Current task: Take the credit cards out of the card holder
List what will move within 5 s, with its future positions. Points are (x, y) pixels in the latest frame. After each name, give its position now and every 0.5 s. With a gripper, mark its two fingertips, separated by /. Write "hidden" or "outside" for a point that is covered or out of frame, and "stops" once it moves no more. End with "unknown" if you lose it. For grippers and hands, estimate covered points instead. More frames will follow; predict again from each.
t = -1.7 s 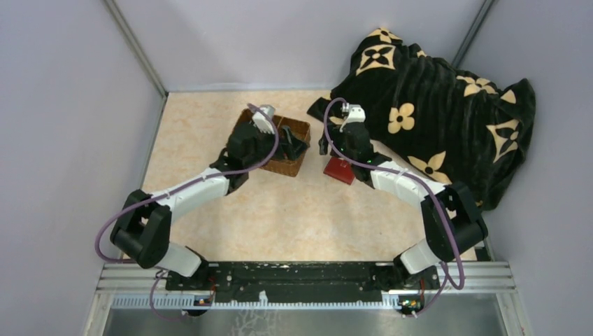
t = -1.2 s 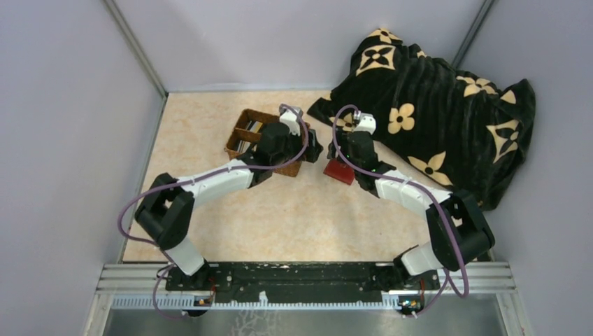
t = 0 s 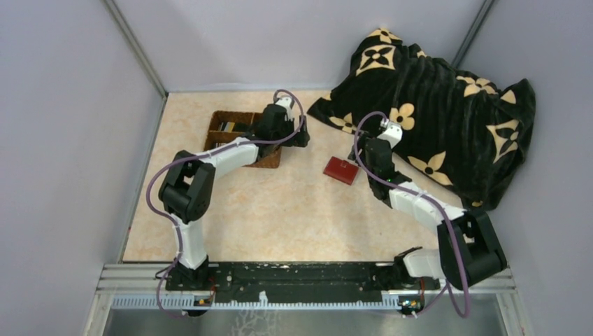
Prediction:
red card holder: (340, 170) (341, 170) (339, 172) (334, 175) (330, 179) (325, 181) (322, 182) (319, 181) (336, 170) (329, 173) (320, 177)
robot's left gripper: (287, 135)/(309, 137) (312, 163)/(332, 171) (313, 174)/(333, 178) (310, 177)/(330, 181) (316, 177)/(320, 178) (311, 182)/(320, 182) (305, 190)/(314, 191) (306, 191)/(315, 191) (302, 191)/(312, 191) (292, 186)/(308, 186) (261, 183)/(278, 179)
robot's right gripper: (355, 146)/(371, 152) (359, 157)/(362, 158) (352, 170)/(352, 170) (337, 184)/(337, 184) (340, 171)/(352, 173) (332, 178)/(348, 179) (320, 178)/(336, 178) (322, 174)/(322, 174) (340, 162)/(340, 162) (345, 170)/(345, 170) (328, 175)/(328, 175)

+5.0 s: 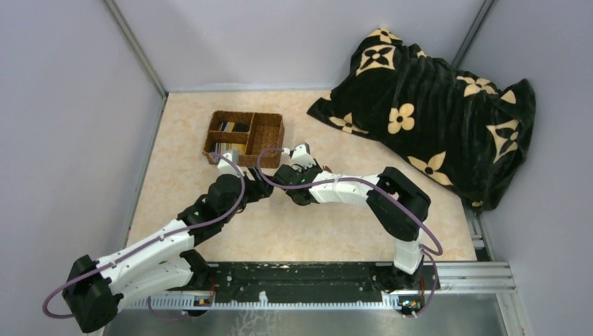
red card holder: (320, 177) (321, 187) (323, 190) (324, 190) (326, 191) (326, 192) (326, 191) (326, 191) (327, 192) (330, 199) (331, 208)
robot's left gripper: (258, 182)/(275, 178) (250, 185)/(267, 180) (262, 185)/(278, 181) (294, 182)/(312, 188) (307, 178)/(320, 194) (315, 182)/(324, 198) (317, 185)/(325, 199) (322, 183)/(324, 187) (316, 176)/(326, 192) (325, 180)/(326, 183) (321, 181)/(330, 201)
robot's right gripper: (327, 176)/(327, 176) (301, 192)/(315, 186) (326, 182)/(327, 181) (339, 185)/(339, 185) (332, 187)/(332, 187) (327, 194)/(327, 194) (325, 194)/(325, 194) (326, 194)/(326, 194) (327, 194)/(327, 194) (330, 196)/(330, 196) (333, 189)/(333, 189)

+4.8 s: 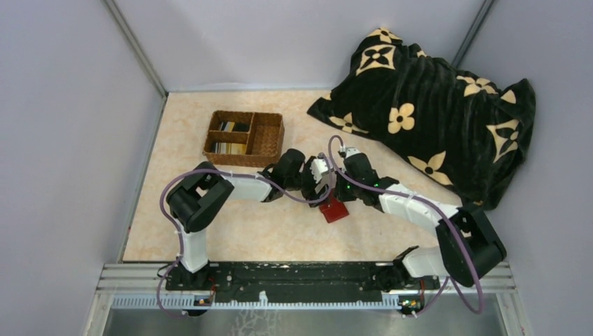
robot's left gripper: (322, 180)/(330, 200) (315, 186)/(324, 206) (318, 184)/(328, 206) (318, 195)/(330, 216) (316, 196)/(328, 214) (318, 199)/(329, 214) (326, 208)/(326, 209) (314, 200)/(325, 215) (306, 196)/(321, 215) (323, 201)/(331, 217) (322, 207)/(331, 220)
robot's right gripper: (333, 194)/(333, 194) (332, 188)/(332, 188) (330, 205)/(330, 205) (332, 211)/(332, 211) stops

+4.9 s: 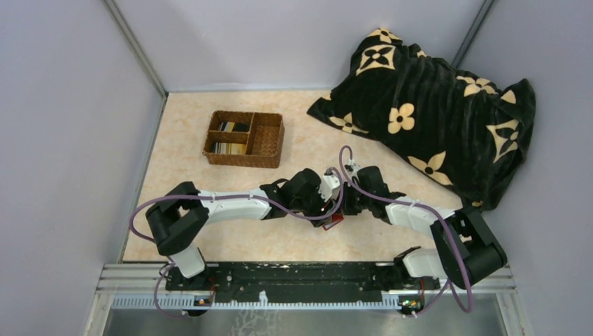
red card holder: (327, 213) (327, 213) (327, 213) (327, 212) (328, 211) (328, 211) (326, 210) (324, 210) (321, 209) (317, 208) (313, 207)
robot's left gripper: (322, 207)/(331, 220) (321, 206)/(329, 218) (319, 204)/(327, 215) (316, 200)/(326, 211) (320, 200)/(324, 206) (323, 205)/(323, 205) (320, 205)/(320, 205) (316, 204)/(316, 204) (315, 204)/(315, 204) (311, 202)/(311, 202) (303, 201)/(303, 201)
robot's right gripper: (331, 210)/(331, 210) (331, 210)/(331, 210) (331, 210)/(331, 210) (331, 209)/(331, 209) (331, 208)/(331, 208) (332, 208)/(332, 208) (331, 208)/(331, 208) (332, 208)/(332, 208) (324, 212)/(324, 212) (317, 212)/(317, 212) (315, 211)/(315, 211)

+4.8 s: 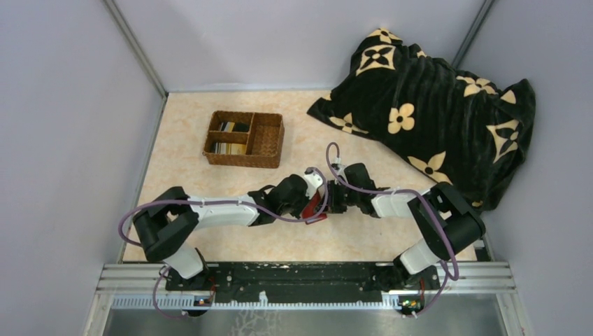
red card holder: (313, 207) (312, 206) (312, 206) (312, 206) (312, 206) (312, 206) (304, 205) (296, 204) stops
robot's left gripper: (305, 202)/(305, 202) (296, 198)/(296, 198) (265, 190)/(289, 199) (307, 183)/(330, 198) (311, 197)/(326, 204) (321, 204)/(322, 204) (303, 205)/(307, 206) (287, 203)/(290, 203) (291, 200)/(294, 201) (303, 198)/(306, 199) (289, 198)/(292, 199)
robot's right gripper: (315, 211)/(315, 211) (315, 212)/(315, 212) (315, 211)/(315, 211) (333, 192)/(334, 192) (352, 196)/(352, 196) (351, 198)/(351, 198) (350, 198)/(350, 198) (346, 200)/(346, 200) stops

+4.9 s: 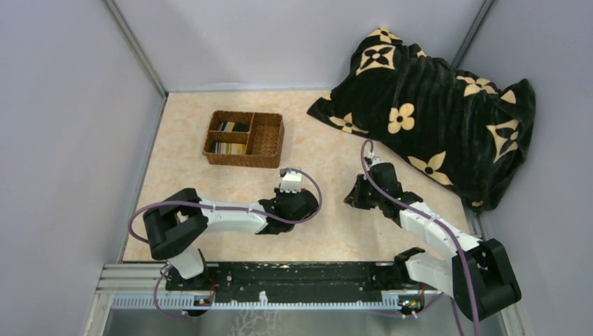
robot's left gripper: (289, 198)/(293, 198) (279, 205)/(282, 205) (273, 210)/(277, 210) (268, 212)/(272, 212) stops
robot's right gripper: (345, 200)/(345, 200) (340, 204)/(340, 204) (321, 194)/(324, 194) (281, 183)/(297, 177) (278, 196)/(297, 186) (276, 200)/(295, 189) (274, 201)/(291, 190) (279, 201)/(296, 189) stops

